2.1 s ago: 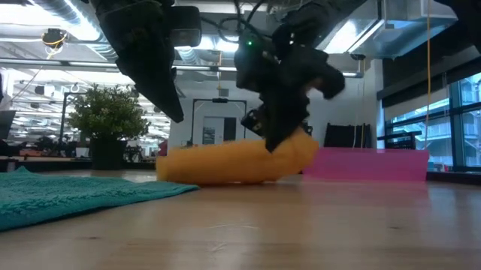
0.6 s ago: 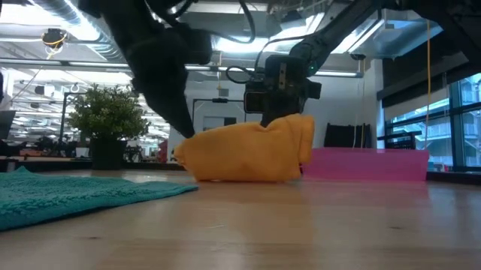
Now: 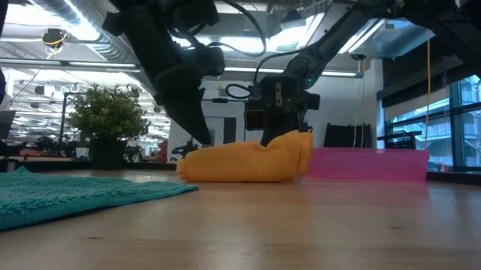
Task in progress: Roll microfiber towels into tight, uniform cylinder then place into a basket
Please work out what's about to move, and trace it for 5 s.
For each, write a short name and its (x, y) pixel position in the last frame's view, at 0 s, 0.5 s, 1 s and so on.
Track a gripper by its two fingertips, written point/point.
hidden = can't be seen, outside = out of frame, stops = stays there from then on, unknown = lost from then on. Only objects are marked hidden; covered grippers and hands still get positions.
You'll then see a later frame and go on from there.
robot's left gripper: (207, 142)/(208, 142) (210, 141)/(211, 142) (212, 149)/(213, 151) (213, 157)/(214, 159) (226, 136)/(226, 136) (216, 157)/(216, 157) (214, 173)/(214, 173) stops
robot's right gripper: (263, 147)/(263, 148) (261, 141)/(262, 142) (260, 154)/(261, 155) (259, 155)/(259, 156) (259, 160)/(259, 161) (258, 163)/(258, 164) (258, 164)/(259, 166) (261, 145)/(262, 146) (259, 146)/(263, 152) (263, 116)/(266, 125) (258, 126)/(258, 131)

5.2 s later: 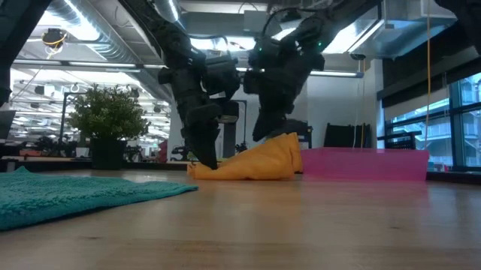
orange microfiber towel: (250, 161) (244, 166) (237, 168) (233, 168) (230, 167) (228, 168) (231, 167) stops
robot's left gripper: (212, 174)/(212, 174) (210, 169)/(210, 169) (208, 163)/(208, 163) (204, 163)/(204, 163) (204, 156)/(204, 156) (202, 162)/(202, 162) (197, 159)/(199, 159) (198, 124)/(200, 123) (194, 69)/(194, 68) (160, 32)/(159, 29) (149, 13)/(148, 12)
robot's right gripper: (255, 137)/(255, 141) (255, 156)/(256, 158) (250, 166)/(251, 167) (249, 174)/(250, 175) (246, 172)/(247, 174) (245, 171)/(247, 173) (244, 169)/(247, 172) (249, 173)/(251, 175) stops

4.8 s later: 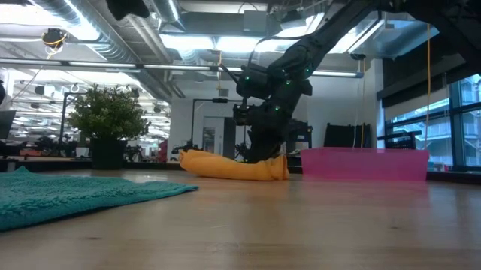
orange microfiber towel: (234, 167) (233, 167) (225, 167) stops
robot's right gripper: (248, 172)/(250, 174) (247, 172)/(250, 174) (240, 168)/(242, 170) (237, 166)/(240, 169) (237, 166)/(241, 169) (233, 152)/(244, 155) (215, 134)/(225, 138) (214, 150)/(224, 152) (215, 170)/(225, 172) (215, 179)/(226, 179) (212, 179)/(225, 179)

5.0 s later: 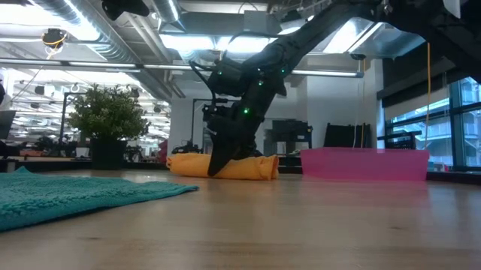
orange microfiber towel: (222, 167) (222, 167) (227, 156) (236, 116) (276, 97) (320, 118) (335, 136) (343, 151) (347, 161) stops
robot's left gripper: (148, 14)/(148, 14) (148, 14)/(148, 13) (148, 14)/(148, 14) (148, 14)/(148, 13) (148, 14)/(148, 14) (158, 2)/(158, 2) outside (164, 0)/outside outside stops
robot's right gripper: (212, 179)/(225, 179) (216, 180)/(225, 179) (223, 179)/(223, 179) (233, 133)/(233, 133) (273, 101)/(273, 102) (318, 128)/(317, 128) (340, 141)/(340, 141) (337, 160)/(337, 159) (334, 168)/(333, 167) stops

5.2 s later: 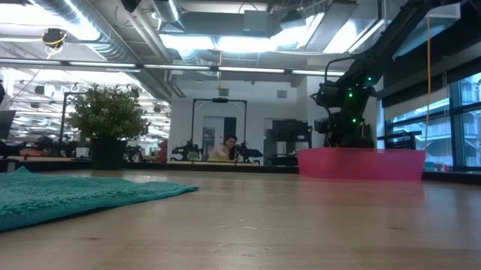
robot's left gripper: outside outside (195, 23)/(195, 22) (230, 47)/(231, 47) (251, 60)/(251, 60) stops

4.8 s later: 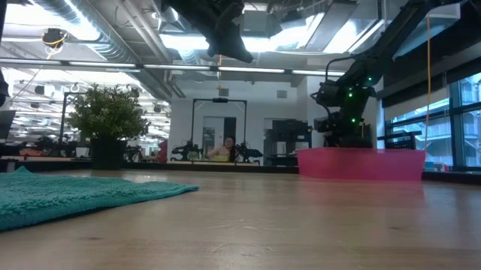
orange microfiber towel: (346, 162) (342, 155) (327, 159) stops
pink plastic basket: (361, 164) (356, 159) (325, 160) stops
robot's right gripper: (336, 170)/(327, 162) (337, 166)/(326, 155) (337, 159)/(325, 150) (336, 159)/(324, 151) (325, 146)/(316, 138) (297, 128)/(292, 119) (270, 126)/(272, 120) (266, 138)/(270, 133) (267, 140)/(271, 134) (267, 141)/(271, 136) (269, 143)/(273, 139)

